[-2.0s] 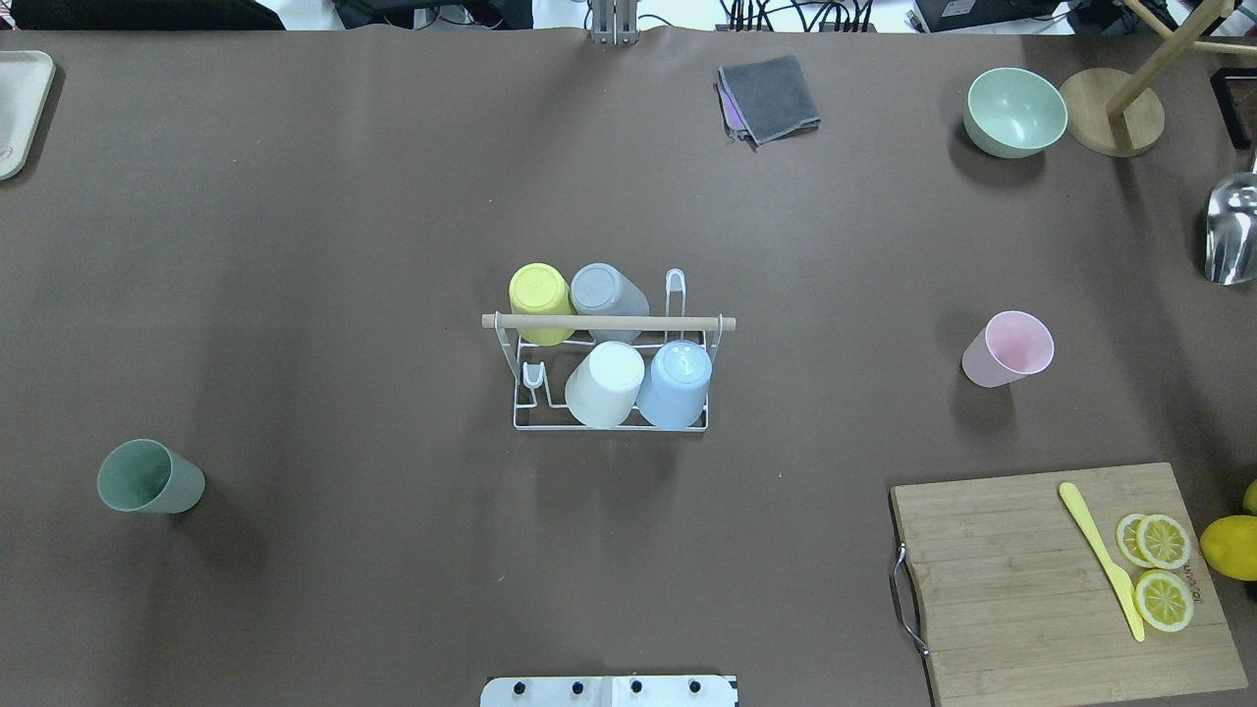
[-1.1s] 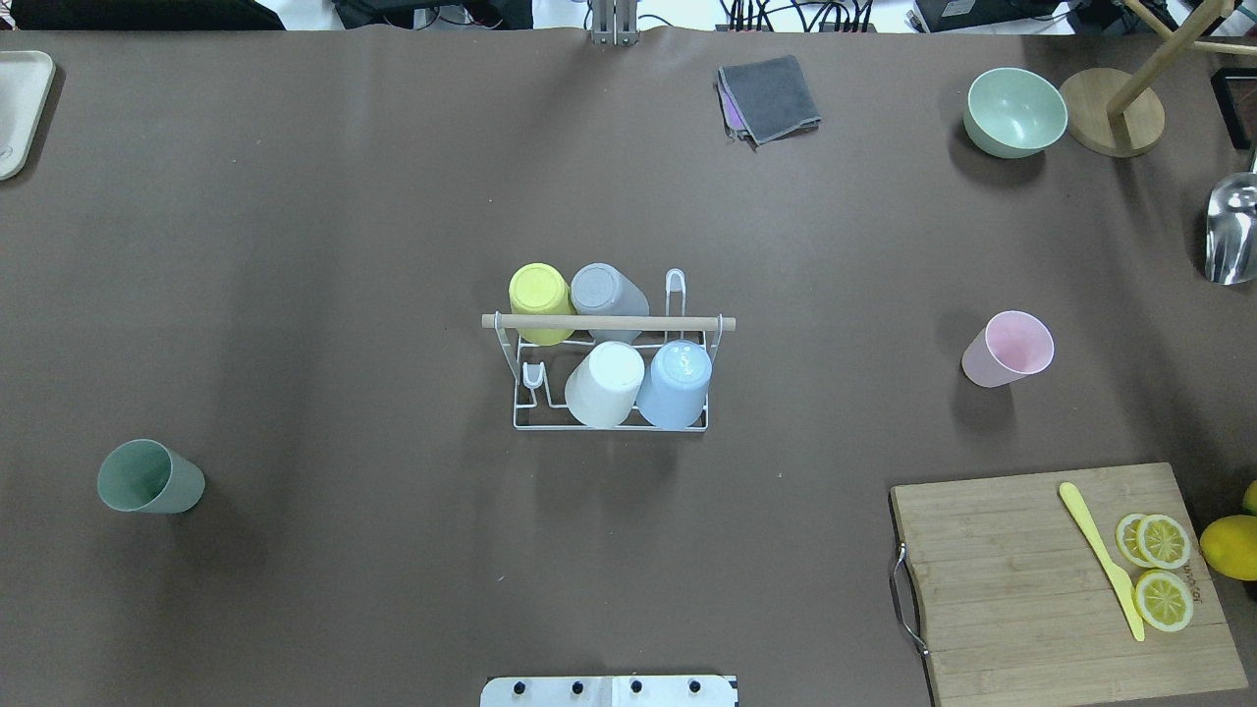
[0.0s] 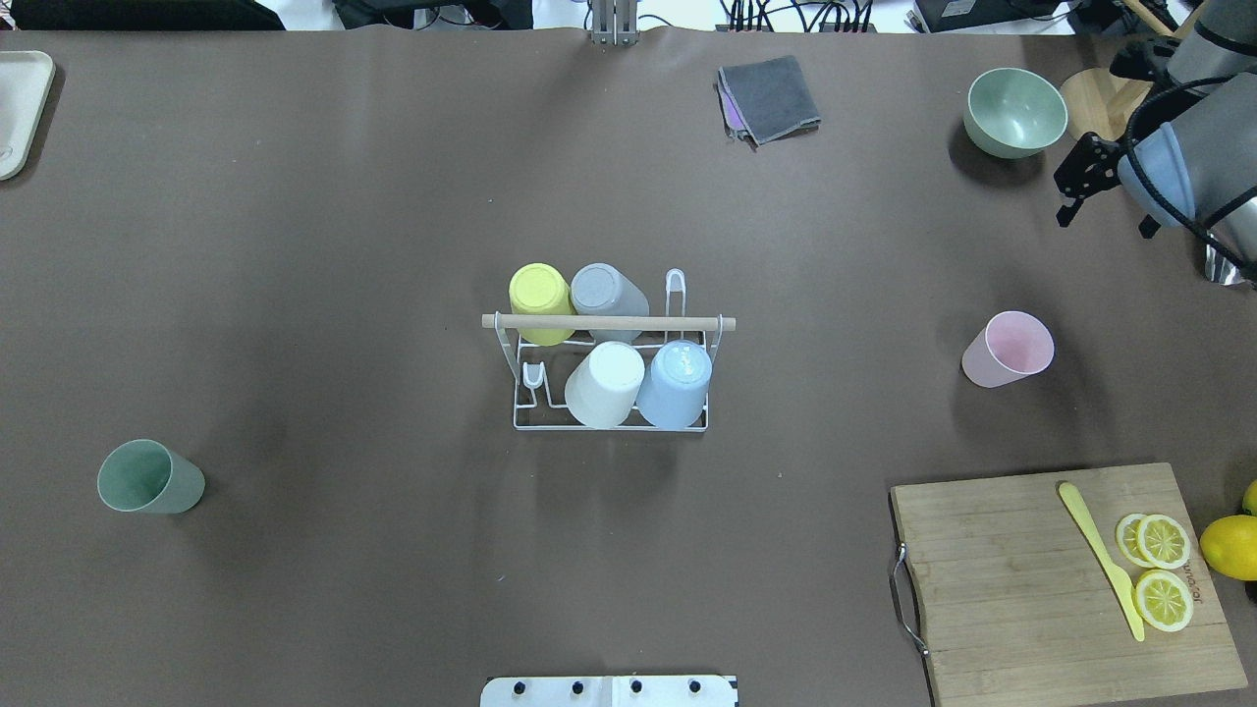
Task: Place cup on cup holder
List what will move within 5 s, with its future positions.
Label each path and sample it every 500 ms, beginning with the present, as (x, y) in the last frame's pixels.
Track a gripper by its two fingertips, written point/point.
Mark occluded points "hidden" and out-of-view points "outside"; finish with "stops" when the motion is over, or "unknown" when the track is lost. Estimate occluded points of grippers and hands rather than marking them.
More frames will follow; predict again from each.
robot's left gripper: outside outside outside/(34, 186) (16, 255)/(107, 256) (89, 291)/(172, 278) (119, 351)/(199, 339) (122, 371)/(202, 360) (125, 408)/(205, 400) (131, 429)/(211, 421) (117, 465)/(198, 460) (113, 478)/(192, 474)
robot's right gripper: (1066, 223)/(1145, 232) (1015, 232)/(1093, 238) (985, 244)/(1055, 241) (967, 279)/(1036, 280) (972, 303)/(1038, 300) (976, 316)/(1040, 313) (968, 325)/(1032, 322) (966, 333)/(1030, 329) (965, 327)/(1030, 323) (972, 330)/(1037, 326) (976, 334)/(1040, 331)

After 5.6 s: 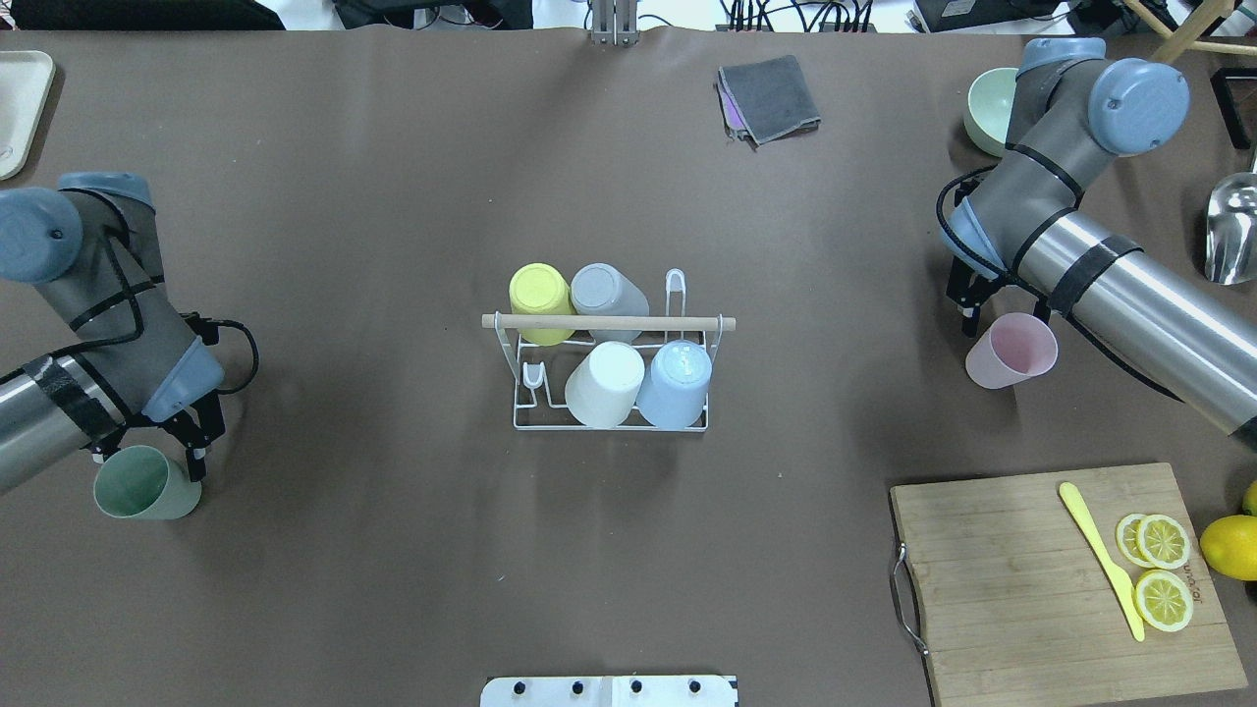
green cup: (145, 483) (136, 504) (128, 520) (127, 493) (117, 425) (69, 238) (112, 143) (173, 68) (239, 1) (346, 47) (443, 168)
pink cup: (1012, 352) (1012, 352) (1012, 352) (1012, 351) (1012, 348) (1015, 343) (1003, 293) (989, 235) (970, 180) (928, 158) (923, 136)
robot's left gripper: (126, 477)/(202, 474) (130, 508)/(188, 506) (131, 512)/(188, 510) (130, 486)/(188, 480) (122, 378)/(179, 367) (83, 243)/(138, 225) (87, 110)/(138, 87) outside outside outside (432, 132)/(466, 153)
robot's right gripper: (971, 332)/(1035, 330) (967, 339)/(1031, 337) (965, 349)/(1029, 347) (970, 356)/(1033, 355) (973, 364)/(1031, 362) (975, 364)/(1026, 363) (984, 309)/(1036, 308) (993, 240)/(1038, 243) (929, 184)/(951, 191) (887, 151)/(890, 154) (906, 141)/(880, 121)

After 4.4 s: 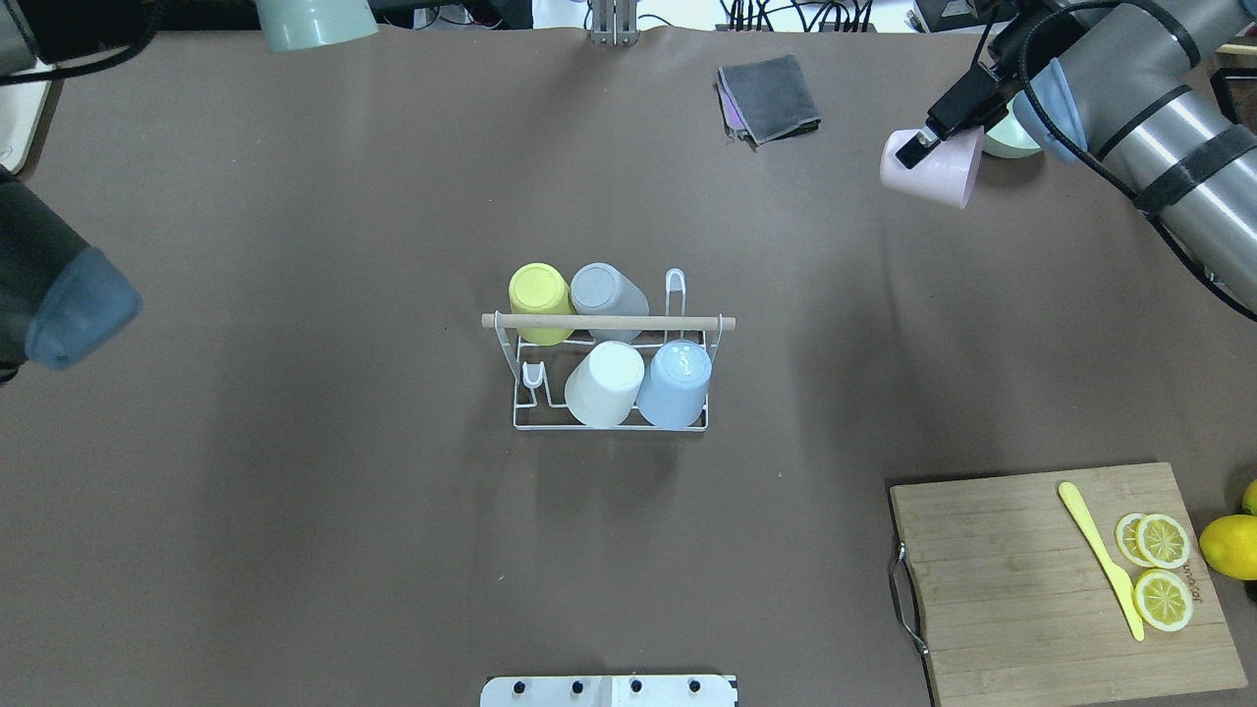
green cup: (314, 8) (422, 143) (481, 217) (536, 309) (538, 337) (530, 344) (522, 348) (522, 356) (530, 393) stops
pink cup: (931, 165) (920, 140) (930, 132) (893, 155) (844, 159) (779, 164) (730, 199) (706, 233) (690, 249) (681, 269) (674, 295)
robot's left gripper: outside (408, 99)/(440, 118) (474, 188)/(513, 214) (517, 267)/(559, 299) (519, 291)/(562, 324) (510, 297)/(553, 329) (503, 302)/(545, 333) (491, 297)/(545, 335) (472, 269)/(538, 315) (332, 64)/(419, 94) outside/(263, 8)
robot's right gripper: (893, 161)/(902, 166) (895, 143)/(876, 131) (930, 150)/(896, 113) (881, 183)/(854, 128) (824, 186)/(803, 125) (767, 201)/(747, 138) (721, 235)/(699, 172) (696, 271)/(673, 210) (683, 282)/(660, 221) (673, 300)/(648, 240) (680, 297)/(648, 216)

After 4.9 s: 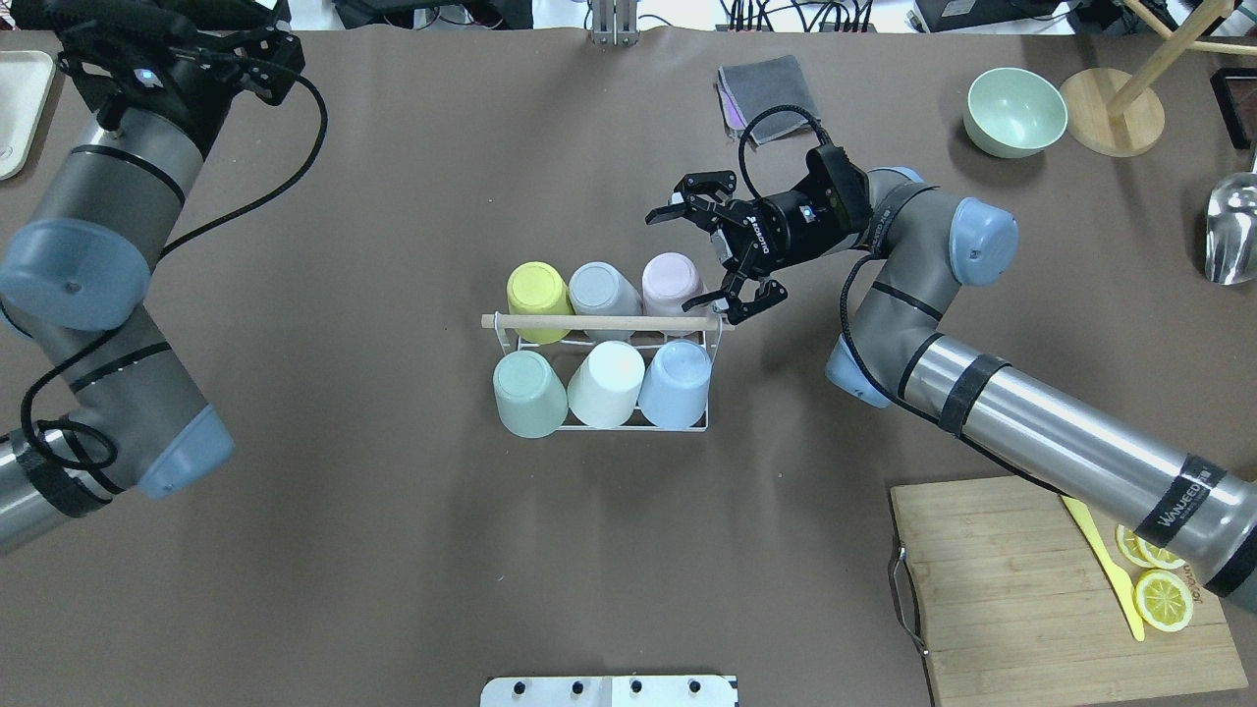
robot's left gripper: outside/(284, 6) (83, 48)/(178, 72) outside/(65, 177) outside outside outside outside stops
robot's right gripper: (680, 302)/(648, 224) (681, 244)/(650, 159) (712, 181)/(679, 113) (758, 135)/(733, 150) (821, 77)/(826, 146) (880, 168)/(925, 231) (994, 284)/(1070, 304) (1087, 347)/(1158, 343) (1171, 351)/(1236, 342) outside outside

